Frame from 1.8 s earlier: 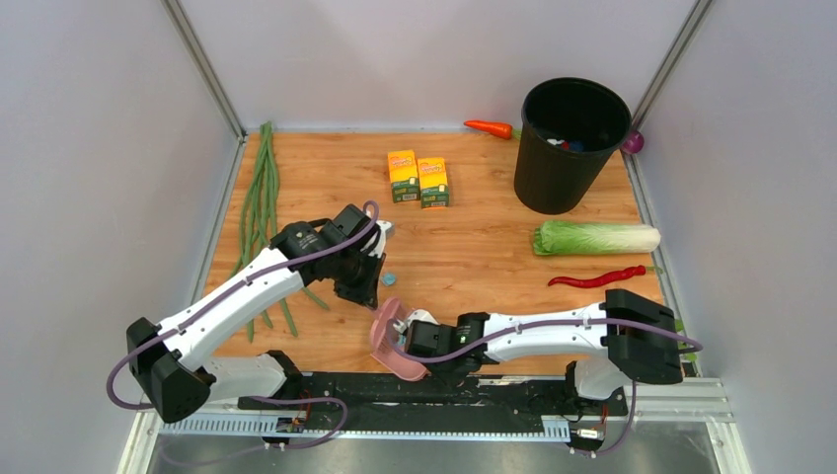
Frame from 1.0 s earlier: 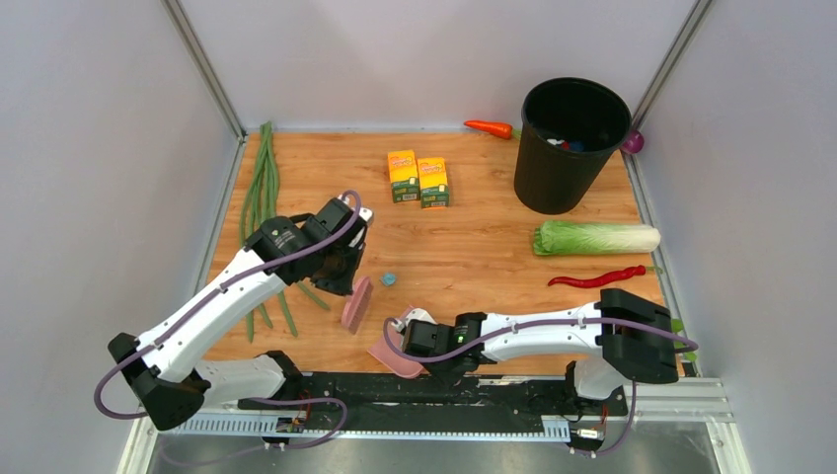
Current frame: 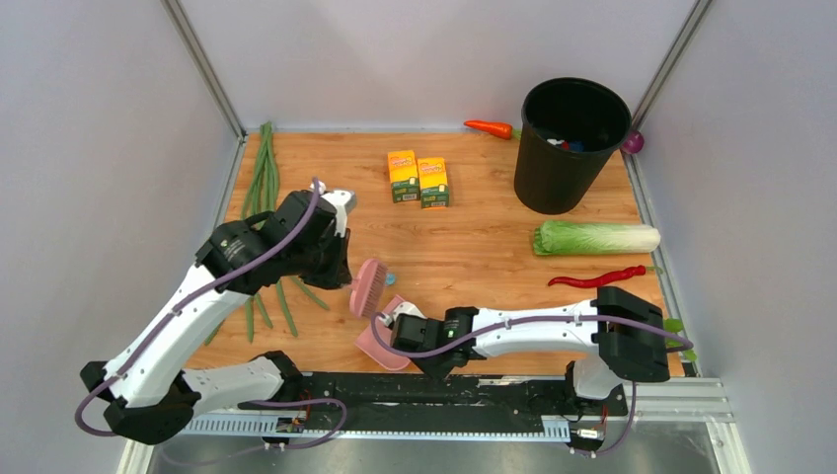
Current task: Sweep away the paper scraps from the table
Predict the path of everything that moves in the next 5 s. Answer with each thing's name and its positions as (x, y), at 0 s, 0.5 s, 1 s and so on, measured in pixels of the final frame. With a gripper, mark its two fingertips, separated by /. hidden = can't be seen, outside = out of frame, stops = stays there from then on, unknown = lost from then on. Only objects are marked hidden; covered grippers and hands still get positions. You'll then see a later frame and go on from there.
pink hand brush: (366, 285) (346, 248) (329, 252) (330, 271) (335, 277) (341, 280) (339, 279) (334, 275) (330, 267) (332, 258) (338, 255)
pink dustpan: (388, 338) (374, 277) (384, 212) (407, 140) (473, 87) (523, 45) (550, 32) (574, 27) (585, 17) (579, 5) (535, 39)
blue paper scrap: hidden hidden hidden hidden (478, 105) (528, 67) hidden hidden hidden hidden hidden
robot's left gripper: (349, 280)/(349, 280) (317, 245)/(317, 245) (297, 265)/(297, 265) (302, 278)/(302, 278) (305, 282)/(305, 282) (316, 281)/(316, 281) (312, 282)/(312, 282) (307, 279)/(307, 279) (303, 275)/(303, 275) (308, 264)/(308, 264) (315, 255)/(315, 255)
robot's right gripper: (432, 374)/(439, 366) (409, 313)/(417, 307) (410, 248)/(419, 244) (416, 181)/(425, 179) (476, 132)/(484, 135) (505, 87)/(509, 94) (534, 61)/(534, 69) (556, 50)/(550, 57) (567, 33)/(559, 39) (566, 19)/(559, 23) (536, 72)/(535, 76)

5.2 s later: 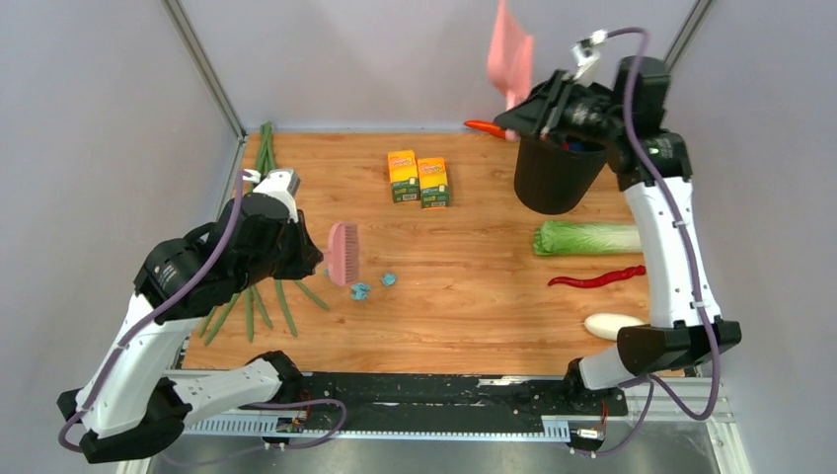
pink hand brush: (340, 254) (350, 255) (347, 259) (355, 255) (371, 253) (392, 265) (406, 275) (404, 280) (390, 264) (358, 247) (332, 251)
pink dustpan: (510, 59) (419, 230) (435, 293) (431, 322) (425, 323) (423, 320) (421, 318) (421, 318) (421, 313) (410, 295) (394, 267)
small blue paper scrap: (388, 279) (388, 279) (388, 279) (388, 279) (390, 280) (408, 291) (421, 299) hidden hidden hidden hidden
robot's left gripper: (321, 255)/(321, 255) (335, 252)/(335, 252) (334, 256)/(334, 256) (353, 240)/(353, 240) (373, 238)/(373, 238) (390, 250)/(390, 250) (406, 262)/(406, 262) (407, 264)/(407, 264) (392, 258)/(392, 258) (344, 233)/(344, 233) (310, 260)/(310, 260)
robot's right gripper: (495, 120)/(500, 124) (447, 271)/(457, 267) (468, 327)/(477, 322) (470, 356)/(478, 349) (462, 357)/(469, 350) (458, 349)/(466, 343) (458, 349)/(465, 342) (457, 349)/(464, 342) (459, 343)/(466, 336) (447, 323)/(454, 316) (432, 304)/(440, 297)

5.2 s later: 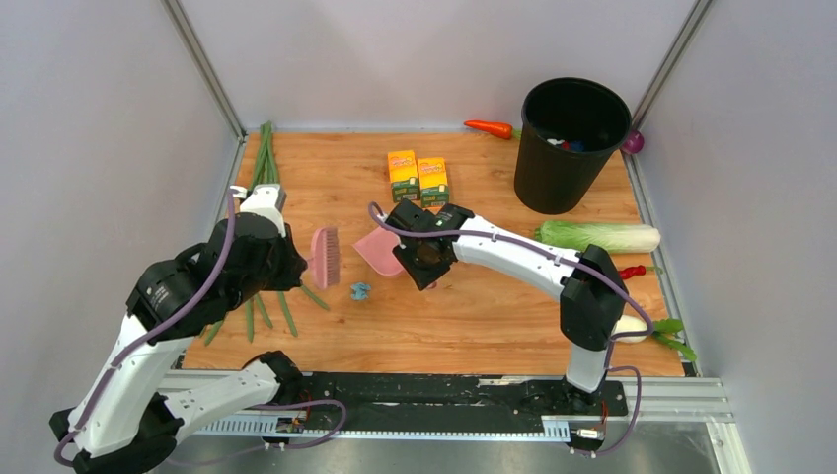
pink hand brush: (323, 258) (328, 276) (333, 287) (333, 293) (328, 301) (327, 304) (326, 307) (325, 309) (325, 311) (326, 309) (327, 303)
pink dustpan: (387, 253) (382, 215) (393, 180) (417, 135) (459, 102) (499, 80) (535, 64) (565, 54) (592, 50) (572, 34) (512, 63)
robot's left gripper: (305, 263)/(305, 263) (311, 278)/(311, 278) (316, 286)/(316, 286) (316, 293)/(316, 293) (311, 302)/(311, 302) (311, 303)/(311, 303) (310, 307)/(310, 307) (307, 312)/(307, 312) (305, 314)/(305, 314) (308, 310)/(308, 310) (311, 301)/(311, 301)
robot's right gripper: (422, 286)/(430, 280) (413, 252)/(422, 247) (416, 223)/(426, 220) (428, 182)/(438, 181) (458, 150)/(466, 152) (495, 116)/(501, 122) (518, 106)/(520, 113) (550, 86)/(545, 93) (570, 80)/(562, 85) (559, 49)/(555, 56) (484, 110)/(488, 115)

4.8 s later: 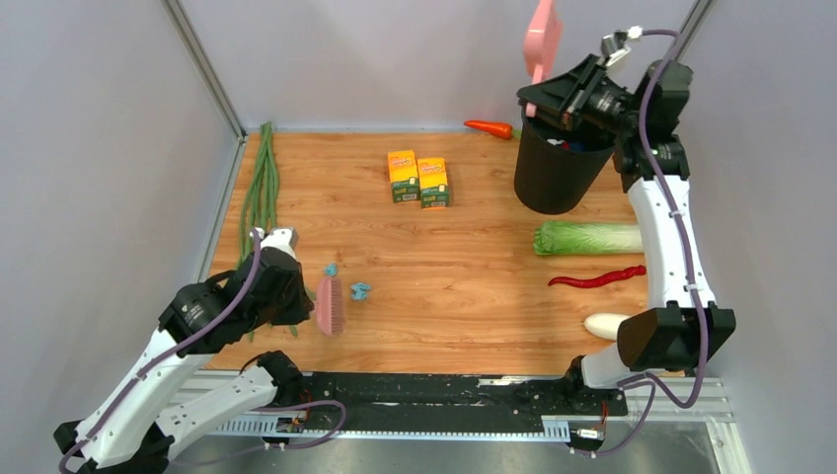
pink hand brush: (327, 305) (326, 300) (335, 297) (352, 297) (370, 279) (381, 268) (367, 254) (366, 250) (378, 262) (391, 278) (385, 281)
pink dustpan: (541, 45) (448, 104) (435, 169) (435, 236) (446, 265) (442, 281) (438, 296) (433, 314) (426, 317) (420, 313) (415, 306)
large blue paper scrap: (360, 291) (360, 291) (363, 290) (376, 286) (391, 276) (400, 275) (403, 276) (404, 276) hidden hidden hidden
robot's left gripper: (311, 305)/(311, 305) (314, 297)/(314, 297) (331, 287)/(331, 287) (352, 280)/(352, 280) (371, 265)/(371, 265) (376, 257)/(376, 257) (369, 244)/(369, 244) (355, 234)/(355, 234) (386, 254)/(386, 254) (392, 267)/(392, 267) (375, 276)/(375, 276)
robot's right gripper: (518, 91)/(520, 97) (443, 160)/(451, 163) (450, 230)/(459, 231) (453, 280)/(463, 279) (467, 305)/(477, 304) (468, 321)/(478, 318) (469, 336)/(478, 332) (463, 353)/(472, 348) (453, 348)/(461, 342) (453, 345)/(461, 340) (449, 337)/(457, 331)

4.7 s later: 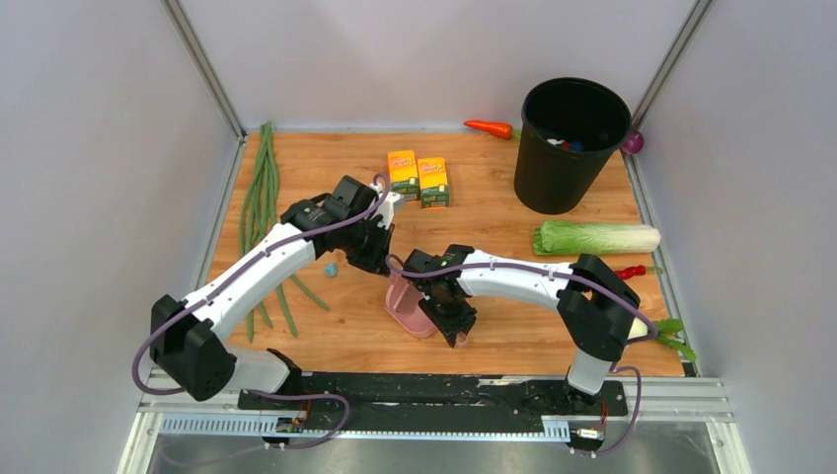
pink hand brush: (396, 284) (379, 279) (352, 268) (340, 265) (331, 262) (333, 262) (333, 262) (333, 263) (340, 264) stops
pink dustpan: (417, 312) (415, 303) (410, 291) (393, 275) (378, 258) (368, 237) (365, 205) (398, 161) (443, 110) (504, 69) (549, 60)
large blue paper scrap: hidden hidden hidden hidden hidden hidden hidden hidden hidden (510, 90) (555, 81)
robot's left gripper: (388, 274)/(388, 274) (367, 269)/(367, 269) (337, 263)/(337, 263) (318, 271)/(318, 271) (311, 263)/(311, 263) (311, 262)/(311, 262) (311, 262)/(311, 262) (316, 262)/(316, 262) (326, 258)/(326, 258) (333, 259)/(333, 259) (326, 263)/(326, 263)
robot's right gripper: (453, 343)/(461, 337) (448, 334)/(456, 328) (446, 324)/(454, 317) (419, 300)/(427, 294) (414, 292)/(423, 286) (405, 270)/(414, 265) (394, 242)/(404, 237) (422, 203)/(432, 200) (449, 160)/(458, 160) (492, 123)/(500, 126) (530, 103)/(534, 110)

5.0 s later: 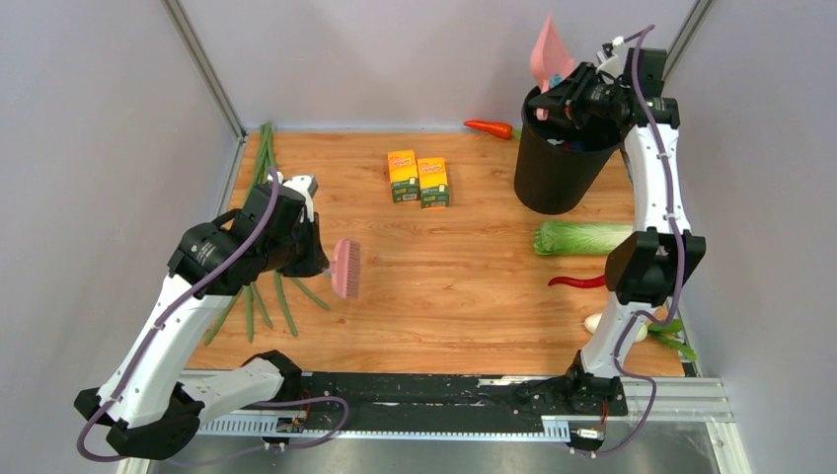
pink hand brush: (344, 268) (344, 270) (344, 270) (352, 218) (368, 173) (376, 198) (380, 210) (358, 204) (326, 218) (307, 250) (315, 255)
pink dustpan: (551, 60) (578, 38) (590, 34) (454, 99) (421, 194) (408, 215) (407, 225) (402, 247) (397, 275) (384, 293) (375, 294)
large blue paper scrap: (556, 81) (566, 137) hidden hidden hidden hidden hidden hidden hidden hidden hidden
robot's left gripper: (326, 263)/(326, 263) (326, 265)/(326, 265) (326, 266)/(326, 266) (332, 217)/(332, 217) (343, 172)/(343, 172) (360, 190)/(360, 190) (367, 200)/(367, 200) (357, 207)/(357, 207) (315, 213)/(315, 213) (305, 241)/(305, 241) (315, 239)/(315, 239)
robot's right gripper: (531, 103)/(535, 110) (556, 70)/(552, 78) (565, 68)/(558, 75) (447, 150)/(450, 155) (431, 244)/(440, 243) (423, 260)/(432, 257) (429, 260)/(438, 257) (425, 269)/(434, 265) (425, 302)/(434, 298) (411, 313)/(418, 308) (403, 314)/(410, 310)

